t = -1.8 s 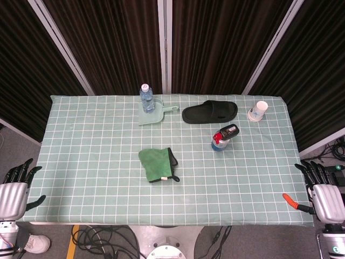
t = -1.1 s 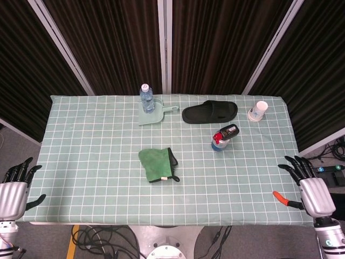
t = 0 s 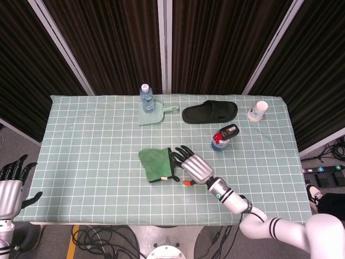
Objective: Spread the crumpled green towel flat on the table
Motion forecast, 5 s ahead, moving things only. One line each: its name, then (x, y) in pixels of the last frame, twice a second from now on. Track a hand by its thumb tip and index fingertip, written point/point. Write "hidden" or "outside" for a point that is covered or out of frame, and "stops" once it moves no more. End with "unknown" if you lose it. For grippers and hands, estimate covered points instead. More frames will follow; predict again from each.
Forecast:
green towel with black trim: (158, 165) (158, 165) (157, 165) (160, 169) (165, 171) (170, 172) (167, 167) (155, 156) (150, 148) (145, 154) (144, 157)
left robot hand: (42, 192)/(37, 163) (41, 192)/(36, 163) (41, 191)/(36, 162) (49, 187)/(44, 157) (59, 183)/(56, 154) (69, 180)/(67, 151) (78, 176)/(76, 149) (101, 165)/(100, 141) (113, 161)/(111, 134) (118, 164)/(114, 137) (123, 168)/(122, 149)
right robot hand: (184, 182)/(175, 165) (169, 178)/(161, 166) (167, 173)/(161, 168) (162, 162)/(158, 158) (165, 160)/(163, 156) (168, 159)/(167, 153) (163, 147)/(161, 142) (154, 133)/(151, 129) (146, 132)/(143, 128) (139, 143)/(136, 139) (140, 145)/(137, 141)

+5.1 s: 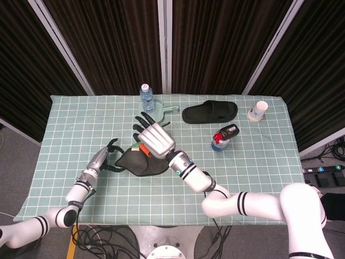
green towel with black trim: (144, 157) (144, 158) (143, 153) (143, 136) (142, 125) (141, 124) (135, 137) (141, 156) (145, 166) (147, 172) (149, 177)
left robot hand: (124, 169)/(123, 152) (119, 167)/(118, 158) (112, 156)/(111, 151) (103, 132)/(100, 127) (100, 124)/(96, 120) (104, 123)/(100, 118) (105, 145)/(103, 141) (110, 175)/(109, 169) (114, 186)/(114, 180) (119, 198)/(127, 177) (121, 202)/(132, 176)
right robot hand: (141, 145)/(137, 141) (147, 145)/(144, 141) (155, 140)/(152, 136) (156, 125)/(155, 120) (158, 117)/(156, 112) (160, 116)/(159, 111) (163, 137)/(160, 133) (169, 163)/(166, 159) (172, 180)/(169, 176) (173, 189)/(171, 185) (174, 204)/(167, 181)

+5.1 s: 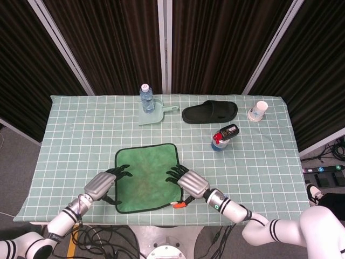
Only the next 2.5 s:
left robot hand: (121, 202)/(132, 175) (116, 192)/(123, 164) (115, 193)/(122, 165) (115, 193)/(122, 165) (110, 188)/(115, 160) (84, 173)/(81, 144)
right robot hand: (174, 206)/(166, 180) (179, 198)/(167, 172) (174, 193)/(164, 166) (175, 197)/(163, 172) (183, 194)/(171, 169) (213, 170)/(204, 142)

